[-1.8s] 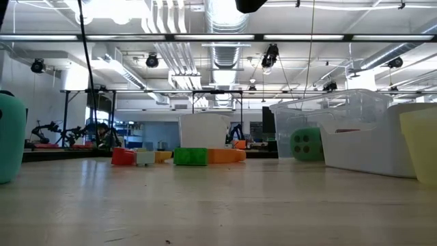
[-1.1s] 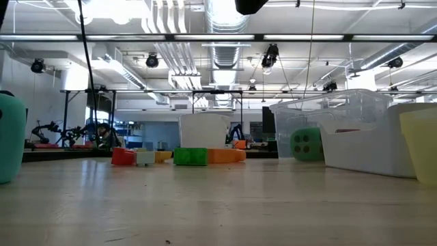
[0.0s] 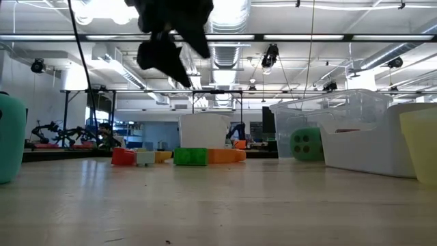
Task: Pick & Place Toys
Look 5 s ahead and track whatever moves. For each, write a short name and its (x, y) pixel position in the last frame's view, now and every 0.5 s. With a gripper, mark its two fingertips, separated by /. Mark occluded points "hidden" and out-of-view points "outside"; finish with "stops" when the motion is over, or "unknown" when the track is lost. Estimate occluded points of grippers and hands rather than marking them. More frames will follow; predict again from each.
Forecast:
robot's left gripper: (189, 86)/(206, 59) (156, 108)/(173, 101) (143, 116)/(160, 115) (118, 142)/(138, 144) (112, 149)/(137, 151) (112, 150)/(138, 151) (113, 150)/(138, 151) (112, 150)/(138, 151) (101, 156)/(128, 159) (110, 160)/(124, 161) (112, 156)/(123, 155)

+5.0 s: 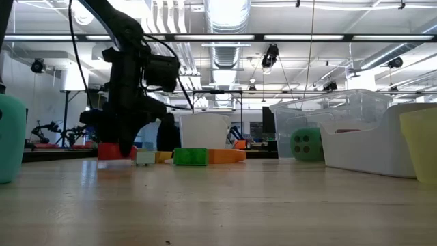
red toy block: (117, 151) (121, 92) (125, 31) hidden hidden hidden hidden hidden hidden hidden hidden
robot's left gripper: (112, 156)/(123, 155) (117, 100)/(129, 94) (123, 41)/(134, 33) outside outside outside outside outside outside outside outside

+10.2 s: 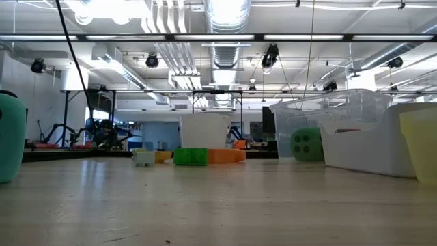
robot's left gripper: outside outside outside (138, 43)/outside (147, 58)/(150, 22) (155, 69)/(164, 42) (155, 69)/(164, 42) (156, 70)/(164, 43) (156, 70)/(164, 43) (156, 70)/(164, 43) (143, 88)/(158, 73)

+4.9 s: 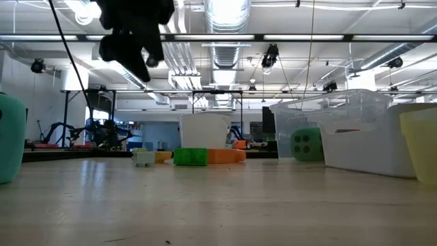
large teal foam die: (10, 138) (10, 138) (10, 138) (10, 138) (10, 138) (10, 138) (10, 138) (10, 138) (10, 138) (11, 131) (20, 135)
robot's left gripper: (149, 81)/(161, 61) (116, 100)/(129, 90) (32, 84)/(28, 65) outside outside/(3, 74) outside/(2, 65) outside outside outside outside outside

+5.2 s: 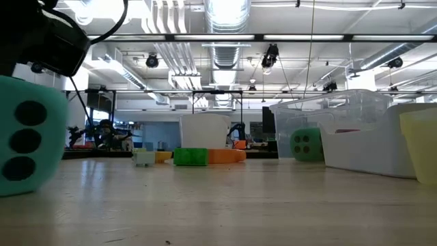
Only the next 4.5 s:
large teal foam die: (26, 135) (90, 78) (154, 20) (180, 8) (196, 3) (197, 2) (197, 3) (195, 4) (194, 4) (191, 5)
robot's left gripper: outside (46, 69)/(52, 27) outside outside outside outside outside outside outside outside

